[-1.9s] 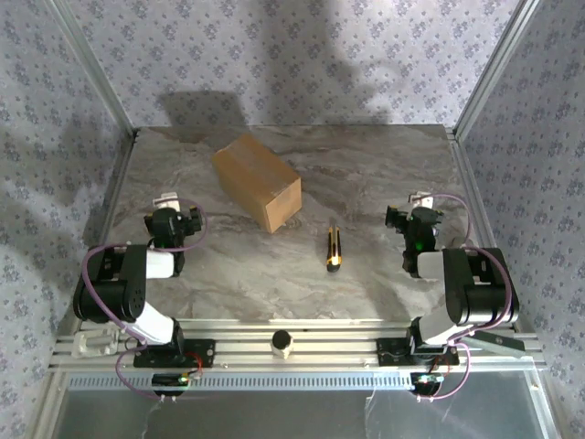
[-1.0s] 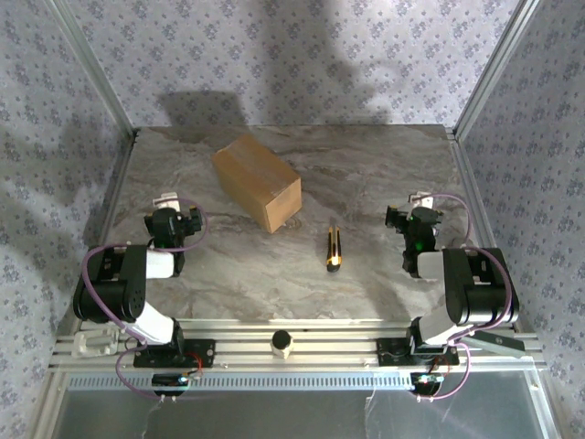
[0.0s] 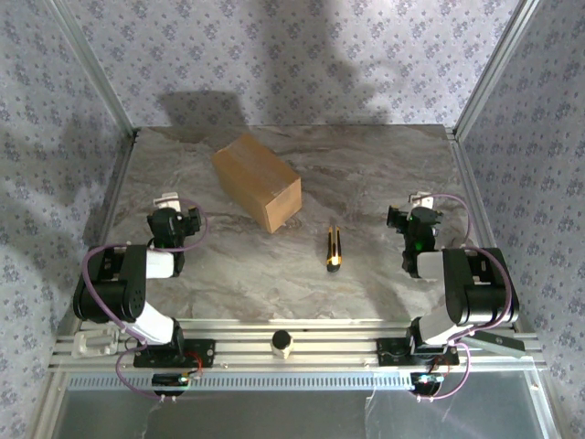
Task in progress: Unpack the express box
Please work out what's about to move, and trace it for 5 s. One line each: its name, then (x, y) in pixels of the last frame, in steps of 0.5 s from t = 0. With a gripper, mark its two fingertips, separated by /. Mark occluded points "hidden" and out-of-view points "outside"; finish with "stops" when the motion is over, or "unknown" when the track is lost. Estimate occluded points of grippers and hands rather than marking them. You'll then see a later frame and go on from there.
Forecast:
yellow and black utility knife: (334, 248) (334, 248) (334, 248) (334, 248) (334, 248) (334, 248) (334, 248) (335, 245) (335, 235) (337, 212) (331, 195)
robot's left gripper: (162, 213)/(189, 209) (165, 197)/(188, 194) (167, 203)/(189, 197) (185, 206)/(207, 201) (187, 209)/(209, 204) (186, 209)/(209, 204) (185, 207)/(207, 202) (186, 203)/(208, 199) (193, 198)/(211, 195) (213, 185)/(232, 183) (242, 183)/(260, 181)
robot's right gripper: (398, 207)/(428, 211) (401, 204)/(428, 208) (373, 192)/(401, 195) (328, 229)/(356, 227) (324, 248)/(343, 248) (328, 252)/(344, 252) (332, 251)/(342, 251) (334, 252)/(344, 252) (334, 239)/(344, 239) (337, 218)/(347, 217) (331, 200)/(341, 199)

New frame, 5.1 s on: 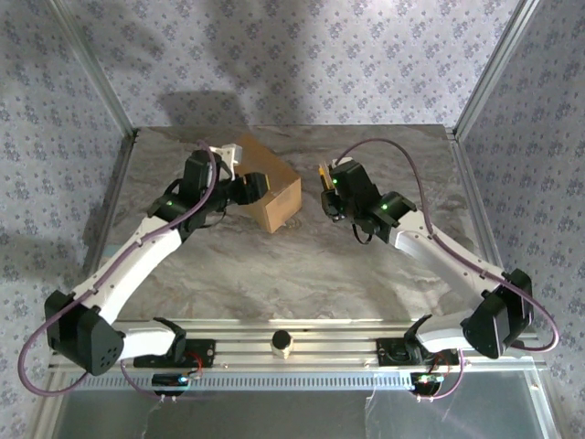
yellow and black utility knife: (330, 192) (312, 186) (300, 185) (295, 186) (291, 185) (291, 184) (290, 180) (287, 171) stops
robot's left gripper: (248, 183)/(265, 181) (272, 177)/(288, 175) (279, 171)/(293, 169) (286, 172)/(298, 169) (289, 170)/(300, 167) (295, 169)/(298, 168) (293, 167)/(296, 166) (287, 156)/(290, 154) (285, 159)/(288, 157) (288, 157)/(291, 155) (290, 159)/(293, 157)
robot's right gripper: (328, 197)/(339, 196) (312, 193)/(322, 191) (299, 194)/(309, 192) (295, 194)/(305, 191) (292, 193)/(301, 190) (291, 192)/(301, 189) (286, 192)/(305, 186) (290, 187)/(313, 184) (288, 185)/(309, 182) (286, 187)/(305, 184) (288, 184)/(302, 182)

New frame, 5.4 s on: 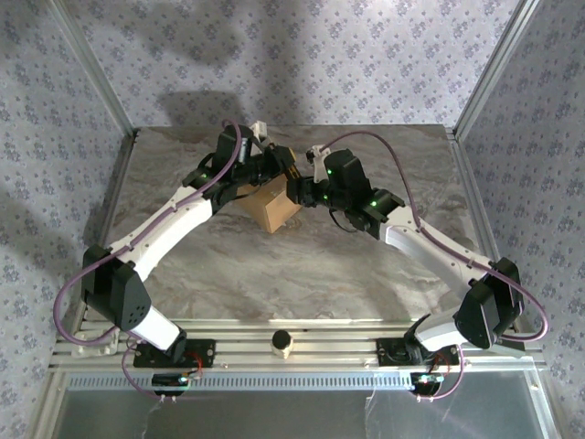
brown cardboard box: (257, 183) (257, 183) (257, 183) (257, 183) (257, 183) (257, 183) (261, 184) (273, 193) (276, 208) stops
yellow and black utility knife: (290, 169) (294, 170) (305, 168) (315, 169) (326, 169) (323, 162) (319, 157) (317, 162) (320, 176) (337, 171) (337, 196)
robot's left gripper: (291, 160)/(293, 158) (288, 161)/(296, 155) (281, 162)/(294, 152) (239, 163)/(251, 151) (207, 160)/(219, 148) (203, 146)/(214, 136) (212, 147)/(222, 138) (232, 155)/(242, 148) (233, 168)/(244, 161) (220, 158)/(232, 151) (232, 197)/(245, 193)
robot's right gripper: (289, 185)/(300, 183) (291, 185)/(303, 183) (301, 182)/(312, 181) (324, 183)/(336, 185) (323, 181)/(334, 183) (317, 170)/(328, 173) (315, 164)/(325, 167) (311, 170)/(321, 173) (313, 186)/(323, 188) (330, 181)/(342, 183) (341, 203)/(355, 203)

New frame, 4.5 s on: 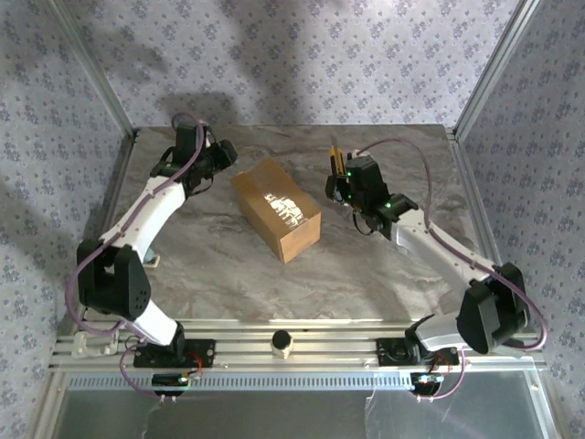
yellow and black utility knife: (338, 171) (337, 197) (337, 224) (336, 241) (335, 253) (333, 256) stops
robot's left gripper: (219, 159)/(231, 152) (233, 201)/(247, 197) (250, 211)/(266, 209) (255, 195)/(273, 193) (248, 179)/(266, 174) (247, 183)/(264, 177) stops
robot's right gripper: (332, 183)/(344, 184) (341, 205)/(354, 205) (338, 234)/(351, 230) (336, 254)/(349, 250) (337, 262)/(350, 258) (336, 264)/(349, 260) (332, 264)/(345, 260) stops

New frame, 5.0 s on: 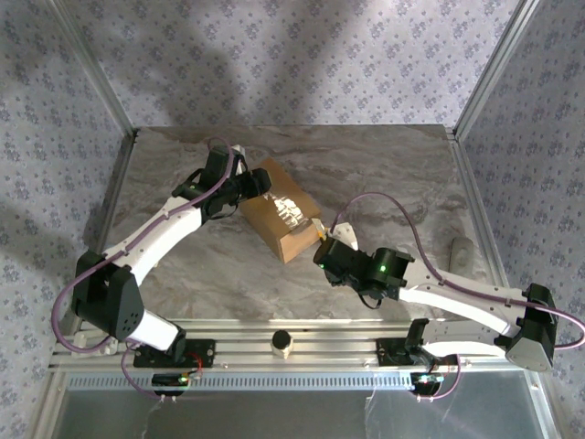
robot's left gripper: (248, 186)/(266, 180) (249, 187)/(267, 181) (249, 187)/(267, 181) (249, 187)/(267, 181) (249, 187)/(267, 181) (250, 187)/(267, 181) (232, 158)/(251, 152) (230, 164)/(247, 159) (236, 167)/(251, 162) stops

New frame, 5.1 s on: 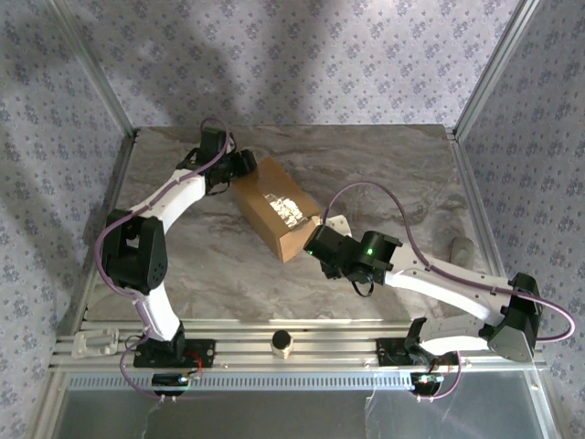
robot's left gripper: (236, 169)/(251, 163) (236, 169)/(251, 163) (235, 170)/(250, 163) (235, 170)/(250, 164) (236, 171)/(250, 164) (239, 172)/(253, 165) (231, 170)/(247, 162) (205, 164)/(221, 154) (214, 191)/(228, 184) (236, 217)/(239, 216) (256, 227)/(258, 227)

